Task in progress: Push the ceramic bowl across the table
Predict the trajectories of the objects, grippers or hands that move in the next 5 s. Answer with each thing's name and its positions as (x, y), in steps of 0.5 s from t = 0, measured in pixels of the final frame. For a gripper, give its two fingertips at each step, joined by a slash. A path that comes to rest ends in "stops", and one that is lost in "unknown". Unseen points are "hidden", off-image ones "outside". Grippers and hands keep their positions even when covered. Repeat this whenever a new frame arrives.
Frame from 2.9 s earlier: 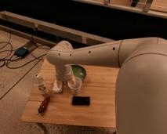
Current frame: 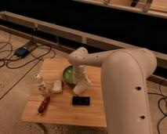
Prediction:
green ceramic bowl: (75, 75) (75, 75) (75, 75) (75, 75) (75, 75) (75, 75) (75, 75) (75, 75) (73, 75) (67, 75) (61, 75)
robot's right gripper: (74, 85)/(86, 84) (73, 83)/(89, 81) (71, 80)/(88, 77) (80, 74)/(98, 73) (84, 71)/(101, 70) (87, 73)/(99, 72) (93, 74)/(96, 74) (95, 77)/(96, 76) (91, 77)/(92, 77) (82, 77)/(82, 77) (77, 78)/(78, 78)

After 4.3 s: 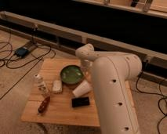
green ceramic bowl: (72, 75) (62, 75) (60, 74) (57, 74) (53, 74) (51, 74) (50, 74) (46, 75) (38, 75) (31, 79) (23, 90)
robot's right gripper: (85, 77)/(86, 77) (78, 79)/(78, 78) (77, 79)/(78, 78) (76, 79)/(77, 78) (67, 76)/(68, 76) (70, 75)/(71, 75) (69, 76)/(70, 76) (63, 78)/(64, 77) (56, 78)/(57, 77) (52, 78)/(53, 77) (53, 77)/(54, 77)

